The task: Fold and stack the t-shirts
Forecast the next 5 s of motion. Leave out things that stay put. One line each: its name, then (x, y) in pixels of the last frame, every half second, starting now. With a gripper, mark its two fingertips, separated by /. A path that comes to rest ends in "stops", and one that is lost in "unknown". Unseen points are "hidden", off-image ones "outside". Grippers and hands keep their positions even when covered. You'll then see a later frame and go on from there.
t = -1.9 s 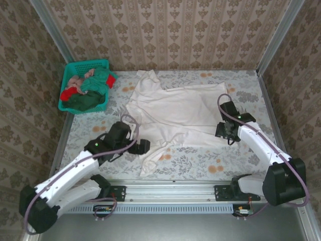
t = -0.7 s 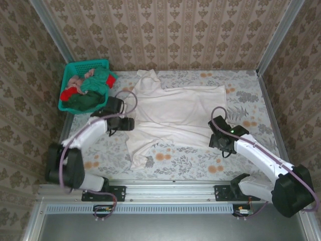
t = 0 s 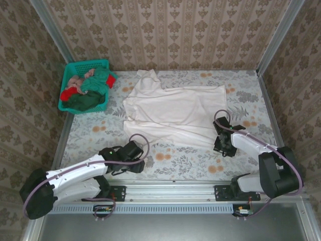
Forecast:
robot's left gripper: (133, 163)/(141, 166) (139, 160)/(139, 160) (137, 135)/(137, 135) (148, 100)/(149, 100) (148, 86)/(161, 92) (132, 125)/(144, 127) (135, 130)/(136, 130) (122, 127)/(132, 125) (130, 135)/(134, 134) (124, 127)/(125, 127) (124, 131)/(124, 131)
robot's right gripper: (219, 150)/(227, 153) (226, 141)/(226, 141) (230, 134)/(231, 134) (228, 121)/(229, 122) (223, 115)/(229, 117) (202, 107)/(215, 108) (197, 131)/(209, 131) (216, 132)/(227, 135) (224, 131)/(226, 132) (234, 127)/(235, 127) (235, 137)/(237, 138)

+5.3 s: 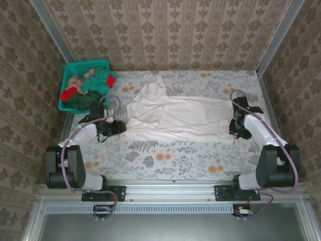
robot's left gripper: (119, 131)/(125, 129) (138, 104)/(150, 109) (150, 117)/(157, 123) (152, 108)/(153, 108) (150, 101)/(156, 105) (130, 115)/(141, 118) (133, 131)/(135, 131) (127, 129)/(127, 129) stops
robot's right gripper: (235, 134)/(243, 136) (224, 124)/(234, 126) (221, 120)/(230, 122) (226, 120)/(227, 120) (233, 119)/(233, 119) (230, 118)/(240, 121) (223, 136)/(233, 138) (236, 138)/(236, 138) (220, 126)/(229, 129) (226, 129)/(226, 129) (233, 123)/(234, 124)

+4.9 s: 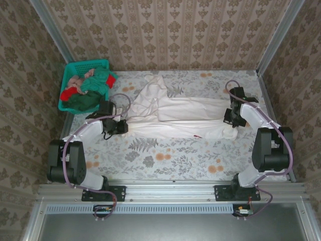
white t-shirt: (179, 114) (181, 115) (181, 115) (182, 116) (182, 116) (183, 116) (184, 117) (185, 118) (187, 119) (188, 124) (189, 124)
robot's left gripper: (125, 130)/(126, 129) (125, 132)/(130, 132) (139, 90)/(154, 92) (146, 87)/(159, 88) (142, 82)/(151, 80) (153, 82)/(156, 81) (154, 81)/(154, 81) (138, 74)/(138, 74) (134, 90)/(134, 90) (140, 99)/(141, 99) (142, 111)/(142, 111)
robot's right gripper: (232, 123)/(233, 123) (231, 119)/(241, 122) (225, 108)/(236, 111) (227, 100)/(237, 103) (229, 98)/(237, 101) (231, 99)/(232, 99) (232, 96)/(232, 97) (240, 100)/(240, 100) (241, 104)/(241, 104) (236, 102)/(236, 102) (241, 106)/(241, 106)

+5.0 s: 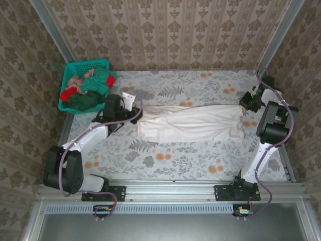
robot's left gripper: (142, 111)/(142, 111) (138, 120)/(138, 120) (136, 121)/(137, 121) (133, 123)/(133, 123) (134, 124)/(134, 124) (136, 117)/(146, 120) (126, 119)/(140, 115) (129, 121)/(134, 117) (127, 125)/(133, 118) (133, 123)/(136, 119) (139, 105)/(139, 105)
robot's right gripper: (241, 105)/(241, 105) (240, 111)/(241, 112) (241, 109)/(245, 113) (235, 102)/(241, 105) (227, 116)/(233, 118) (226, 120)/(234, 122) (227, 115)/(237, 118) (226, 116)/(235, 119) stops

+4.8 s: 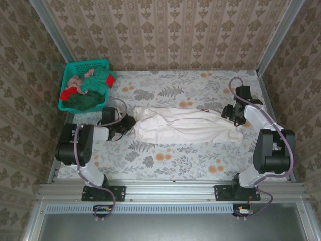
white t-shirt: (187, 126) (187, 126) (187, 126) (187, 126) (187, 126) (187, 127) (183, 131) (182, 132) (176, 130) (172, 128) (171, 128)
robot's left gripper: (136, 121)/(136, 121) (154, 112)/(155, 113) (147, 123)/(154, 130) (162, 123)/(168, 127) (158, 130)/(167, 134) (152, 126)/(165, 128) (161, 98)/(173, 99) (151, 95)/(165, 98) (166, 98)/(177, 99) (175, 90)/(186, 91) (146, 95)/(160, 96)
robot's right gripper: (225, 116)/(234, 119) (223, 116)/(233, 119) (208, 116)/(217, 118) (202, 122)/(211, 124) (207, 117)/(217, 119) (205, 120)/(215, 122) (194, 143)/(205, 145) (197, 131)/(206, 132) (187, 146)/(197, 146) (171, 140)/(183, 141) (182, 159)/(192, 158)

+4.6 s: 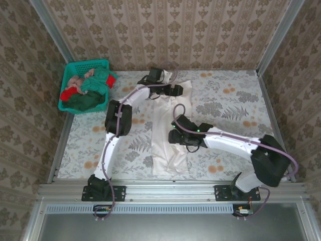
robot's left gripper: (172, 91)/(183, 92) (142, 108)/(156, 110) (147, 155)/(158, 158) (155, 163)/(157, 163) (146, 161)/(150, 162) (156, 160)/(165, 166) (157, 166)/(158, 167) (148, 165)/(153, 168) (157, 165)/(161, 168) (153, 167)/(154, 167) (148, 165)/(156, 169)
robot's right gripper: (172, 138)/(184, 139) (182, 163)/(192, 161) (183, 167)/(190, 165) (185, 165)/(186, 165) (191, 167)/(191, 167) (191, 166)/(191, 165) (194, 165)/(194, 165) (195, 166)/(195, 166) (195, 166)/(195, 166) (197, 166)/(198, 166) (190, 164)/(196, 163)

